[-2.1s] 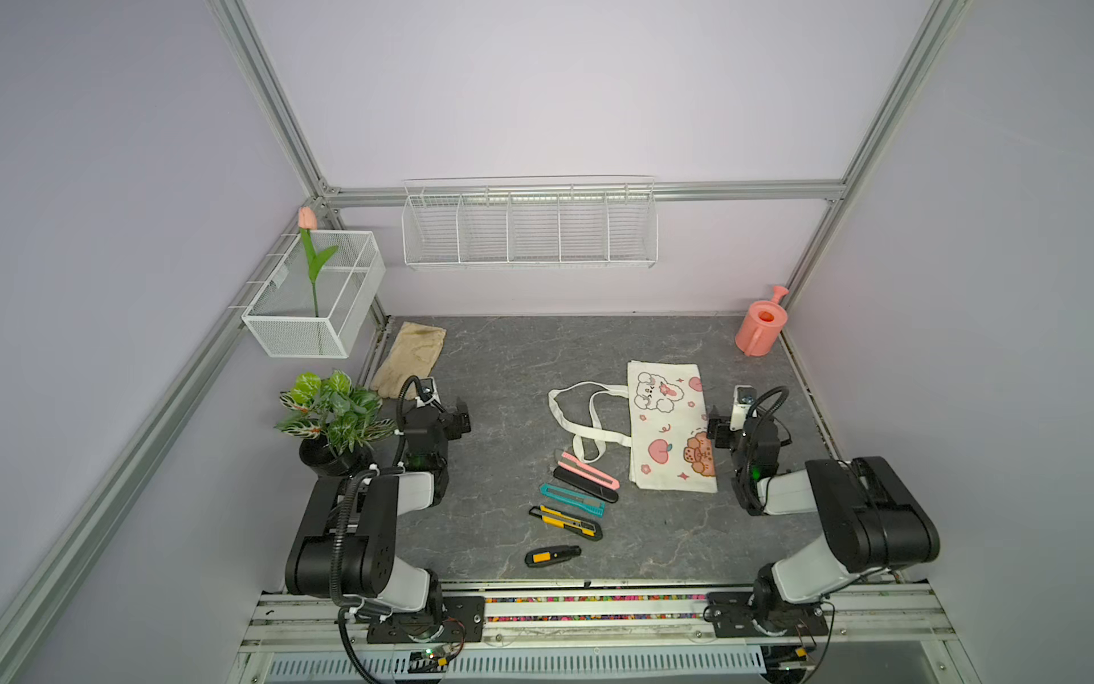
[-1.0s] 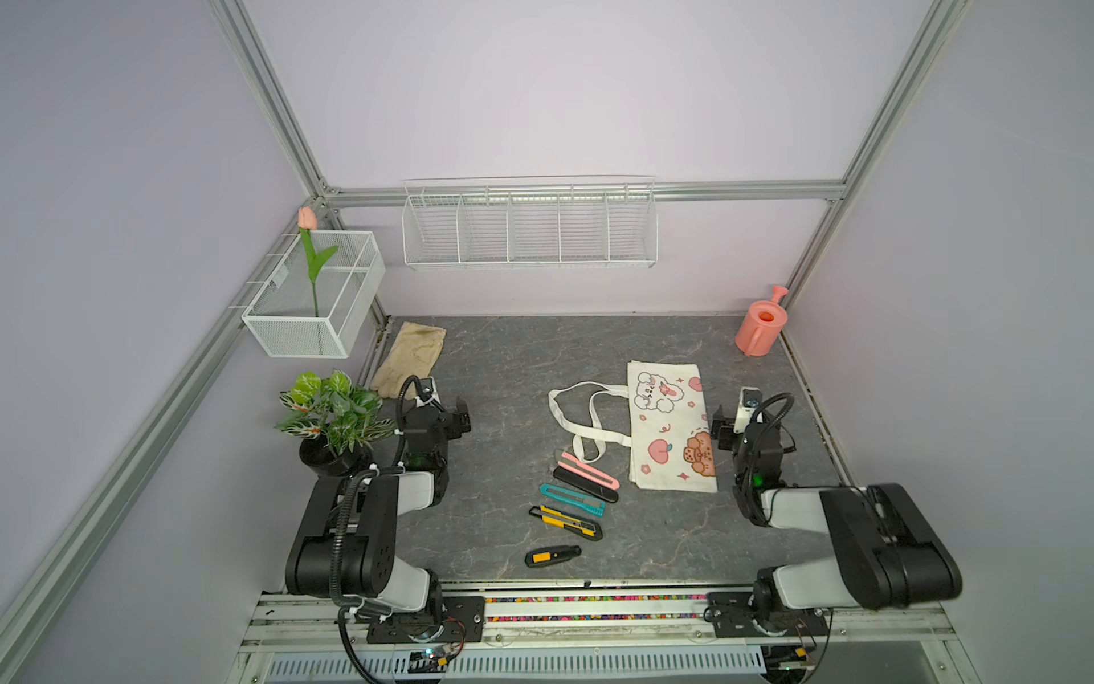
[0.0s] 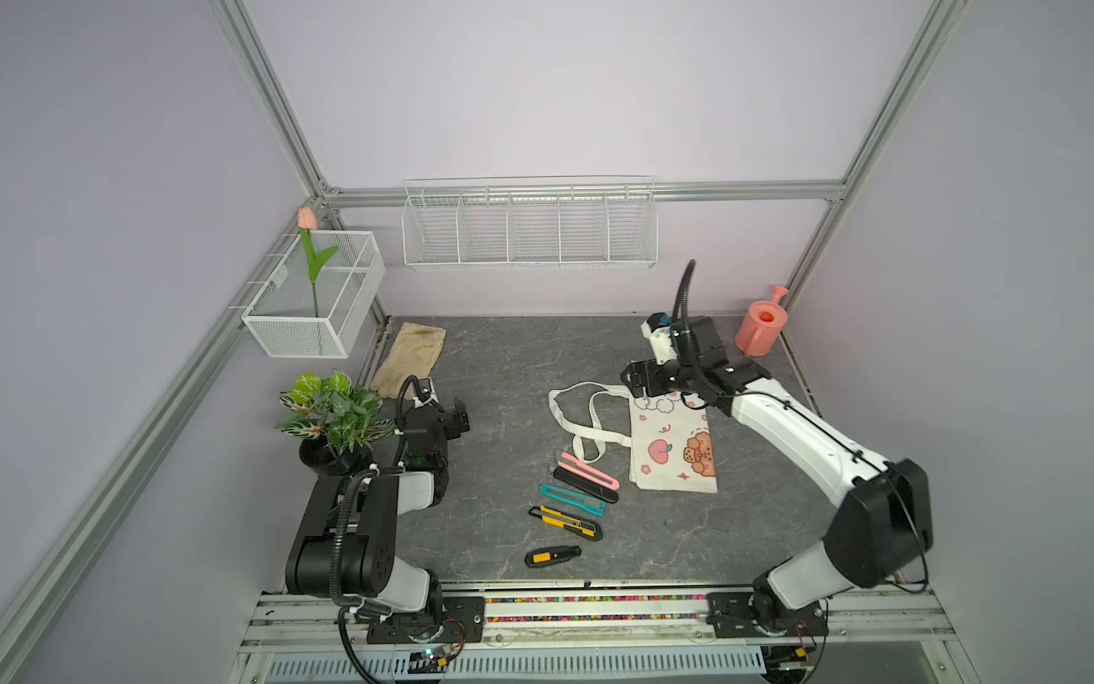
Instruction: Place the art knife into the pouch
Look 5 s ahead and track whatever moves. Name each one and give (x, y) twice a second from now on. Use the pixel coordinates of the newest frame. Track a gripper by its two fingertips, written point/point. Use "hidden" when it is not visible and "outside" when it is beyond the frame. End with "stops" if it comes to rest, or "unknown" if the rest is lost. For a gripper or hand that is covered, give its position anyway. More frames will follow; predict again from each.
cream cartoon-print tote pouch: (662, 426) (662, 426) (662, 426) (657, 425) (597, 409) (592, 404) (603, 404) (603, 401) (608, 396) (617, 404) (627, 404)
robot's left gripper: (413, 408)/(455, 400) (412, 408)/(454, 400) (412, 408)/(454, 400) (410, 406)/(454, 398) (463, 345)/(499, 331) (506, 368)/(535, 354) (529, 384)/(555, 367) (548, 423)/(576, 406) (556, 424)/(581, 407) (570, 424)/(593, 409) (580, 426)/(601, 410)
robot's right gripper: (620, 377)/(652, 370) (554, 421)/(581, 403) (550, 436)/(577, 416) (564, 415)/(565, 414) (586, 328)/(587, 327) (595, 295)/(597, 295) (592, 303)/(593, 302) (599, 290)/(601, 289) (596, 297)/(597, 296) (610, 291)/(612, 291) (627, 288)/(629, 287)

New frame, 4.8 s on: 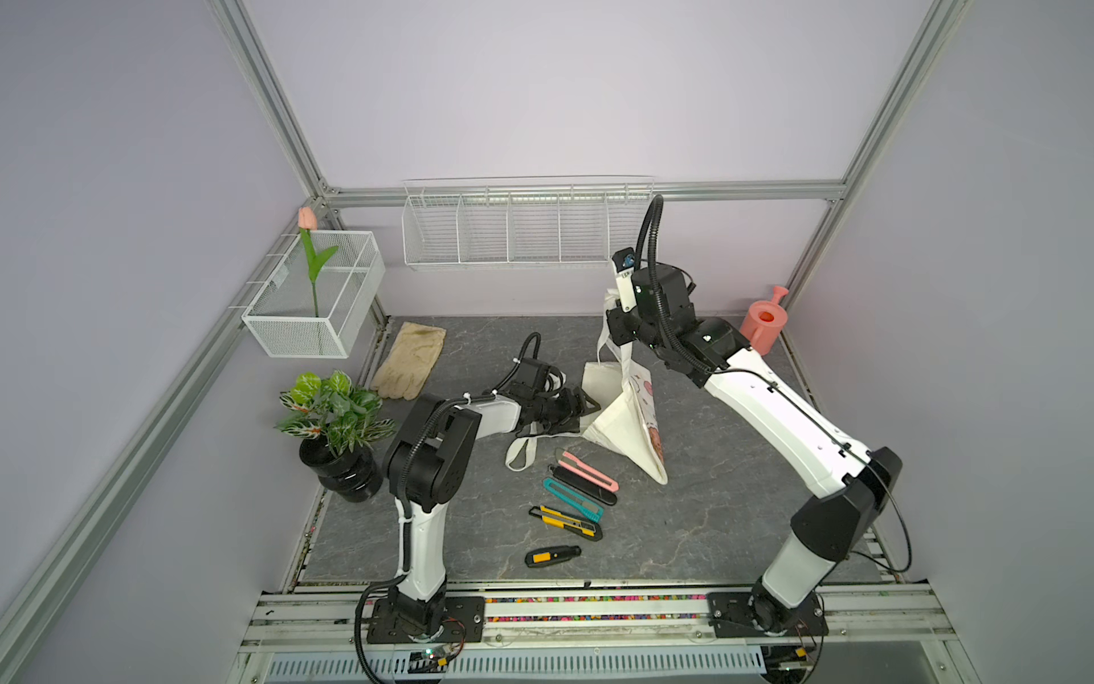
cream cartoon-print tote pouch: (624, 412) (631, 392) (636, 392) (643, 388) (579, 349) (561, 340) (550, 366) (540, 392) (544, 394) stops
robot's left gripper: (578, 425)/(599, 409) (581, 426)/(601, 409) (596, 421)/(600, 415) (574, 379)/(575, 378) (512, 331)/(513, 331) (501, 307)/(502, 307) (522, 312)/(523, 312) (549, 331)/(551, 331) (563, 335)/(564, 335) stops
robot's right gripper: (618, 302)/(620, 301) (630, 272)/(632, 271) (643, 270)/(645, 270) (669, 276)/(671, 275) (723, 272)/(726, 272) (708, 283)/(721, 282) (652, 323)/(681, 317) (587, 380)/(609, 376) (564, 381)/(584, 379) (557, 384)/(577, 383) (574, 377)/(595, 377)

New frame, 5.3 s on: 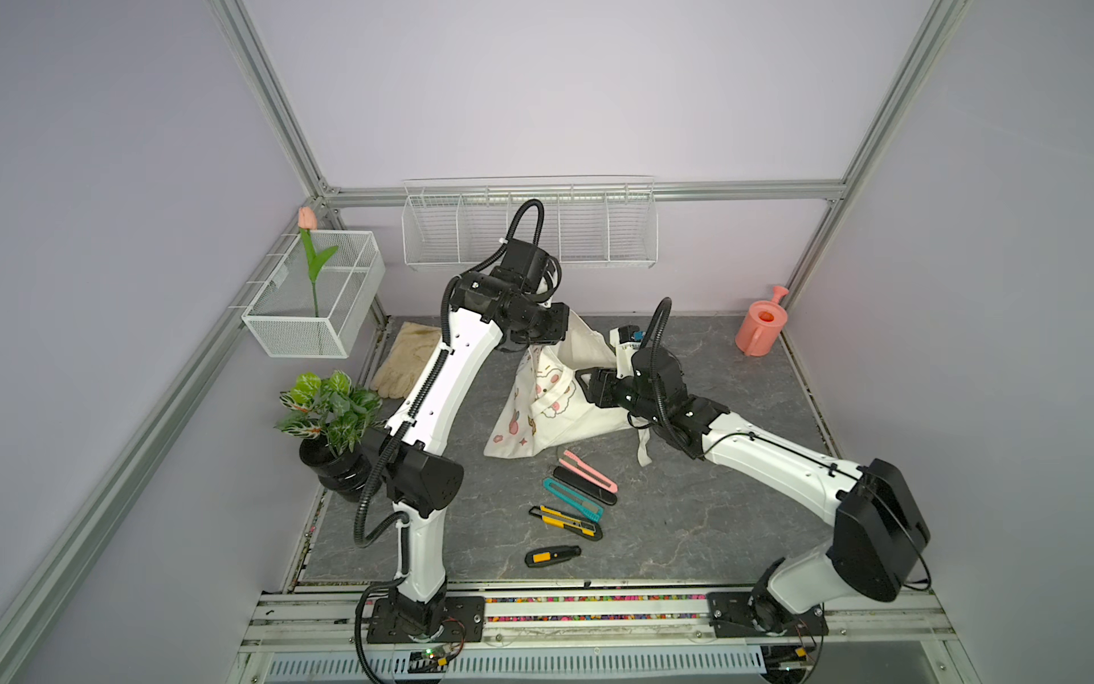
cream cartoon-print tote pouch: (552, 395) (550, 399) (546, 386) (545, 373) (550, 392) (530, 395) (516, 398) (501, 398) stops
robot's left gripper: (563, 336)/(564, 336) (561, 345)/(562, 345) (566, 330)/(567, 330) (564, 321)/(565, 321) (559, 332)/(560, 332) (544, 348)/(545, 348) (526, 346)/(527, 346) (504, 344)/(505, 344) stops
robot's right gripper: (576, 374)/(596, 374) (575, 372)/(594, 372) (567, 381)/(588, 380) (584, 384)/(609, 379) (593, 379)/(624, 371) (586, 464)/(613, 446) (560, 541)/(589, 510) (545, 582)/(573, 548) (542, 585)/(569, 555) (544, 573)/(568, 541) (540, 568)/(564, 535)

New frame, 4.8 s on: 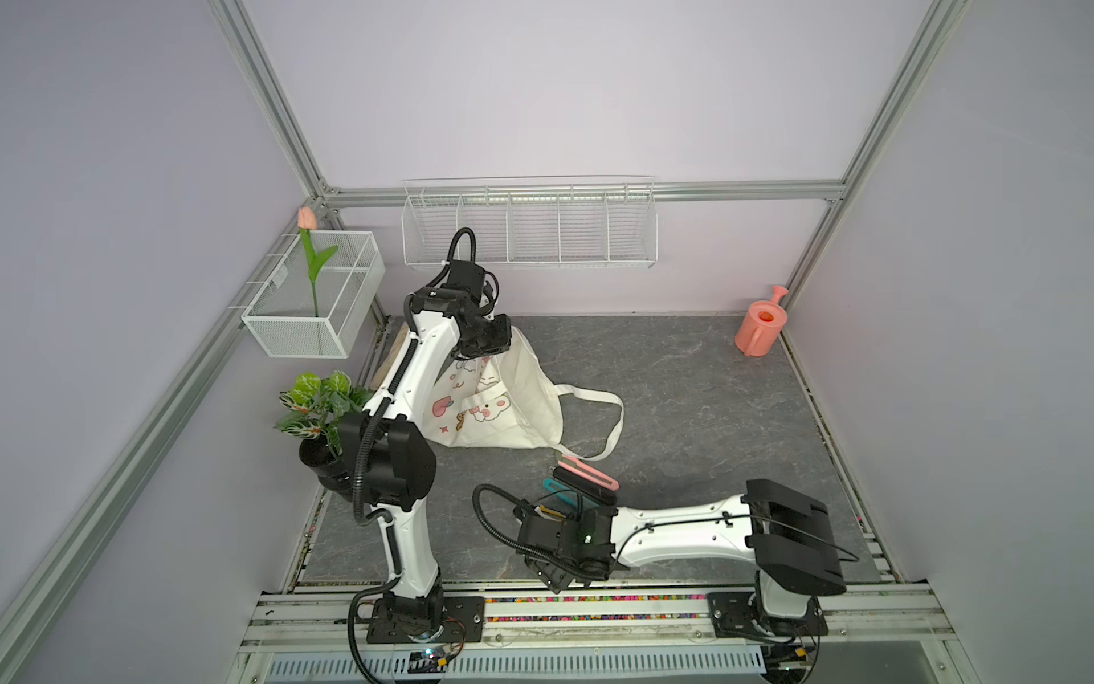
cream cartoon-print tote pouch: (496, 400) (496, 400) (496, 400) (496, 400) (496, 400) (496, 400) (496, 400) (496, 400) (506, 399) (516, 398) (523, 398)
robot's left gripper: (507, 348)/(508, 348) (507, 349)/(508, 348) (507, 349)/(508, 348) (507, 348)/(508, 348) (508, 347)/(509, 347) (508, 347)/(509, 347) (508, 347)/(509, 347) (509, 347)/(510, 347) (522, 343)/(523, 343) (533, 342)/(535, 342) (542, 344)/(544, 344)
robot's right gripper: (543, 568)/(567, 535) (538, 565)/(561, 534) (534, 569)/(555, 540) (541, 556)/(555, 536) (545, 550)/(555, 537) (546, 548)/(555, 535) (541, 520)/(551, 507) (554, 468)/(565, 458) (555, 417)/(566, 408) (555, 412)/(567, 404) (549, 408)/(560, 401)

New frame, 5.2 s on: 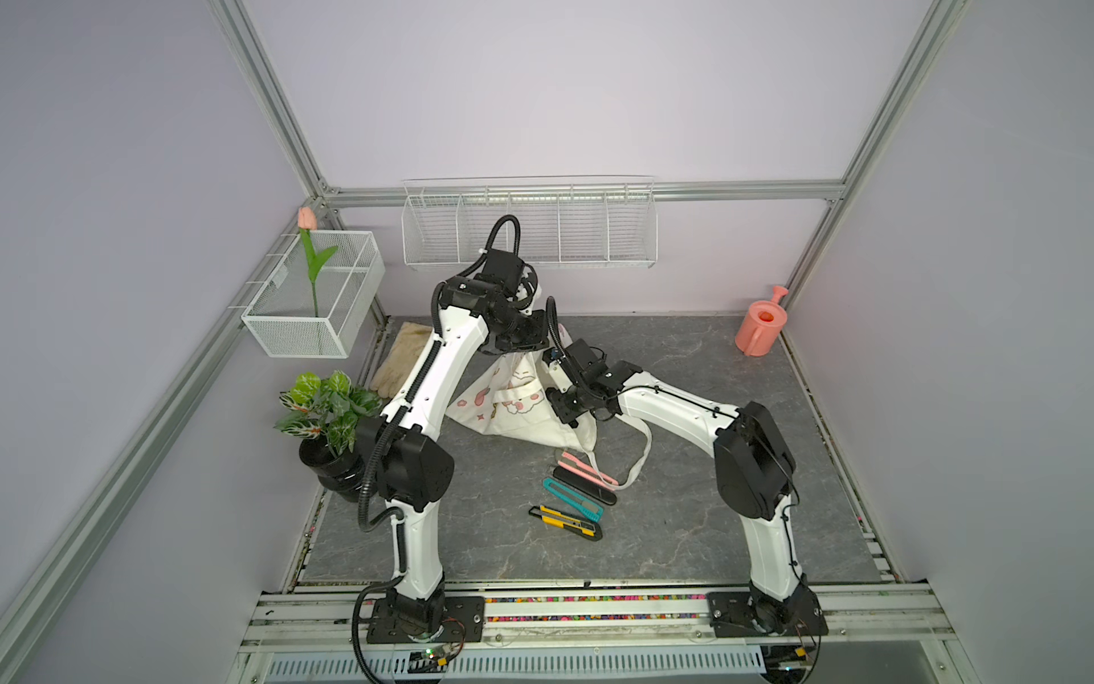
long yellow and black utility knife: (566, 522) (566, 522) (566, 522) (566, 522) (566, 522) (566, 522) (566, 522) (565, 522) (563, 523) (567, 514) (580, 490)
robot's right gripper: (553, 408)/(564, 401) (555, 414)/(567, 408) (554, 419)/(574, 409) (561, 406)/(586, 391) (586, 464)/(612, 444) (589, 531)/(613, 505) (567, 532)/(586, 508) (562, 537)/(578, 516) (562, 536)/(575, 519) (565, 532)/(575, 519) (566, 514)/(576, 502)

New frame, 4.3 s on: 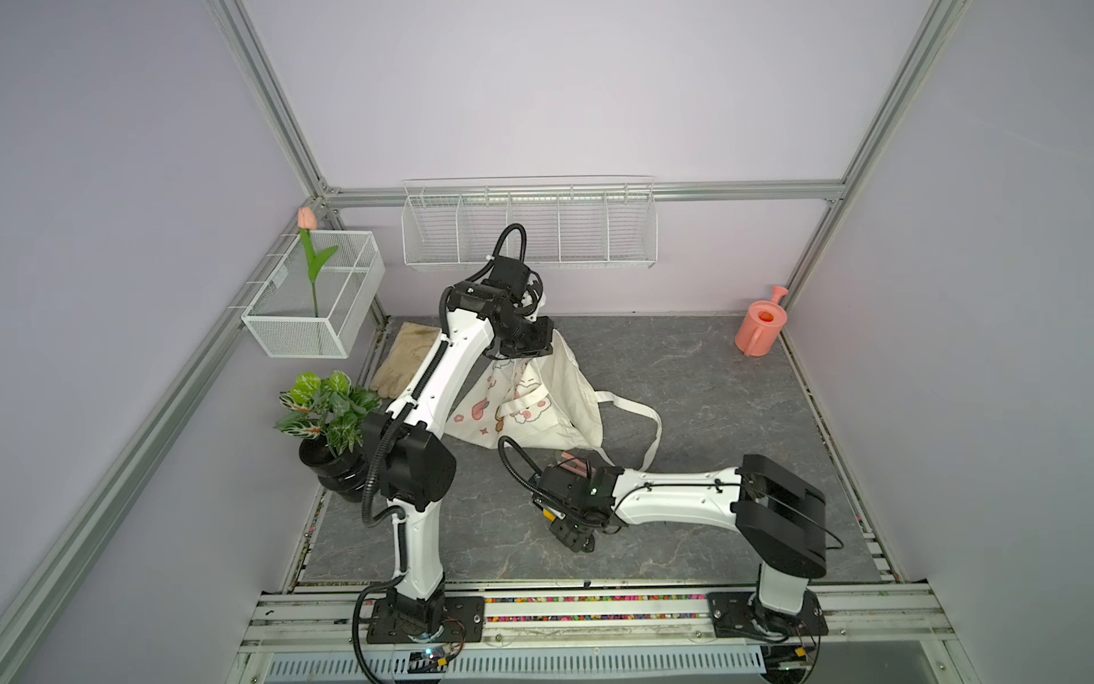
long yellow and black utility knife: (562, 523) (575, 499) (587, 475) (598, 444) (583, 416) (570, 411) (567, 406) (568, 405) hidden hidden hidden
robot's right gripper: (564, 534)/(574, 520) (563, 524)/(573, 511) (582, 492)/(593, 480) (602, 458)/(614, 447) (580, 426)/(592, 418) (574, 422)/(584, 414) (568, 420)/(578, 413) (564, 416)/(574, 411) (563, 419)/(578, 412) (571, 424)/(592, 414) (592, 438)/(616, 424)

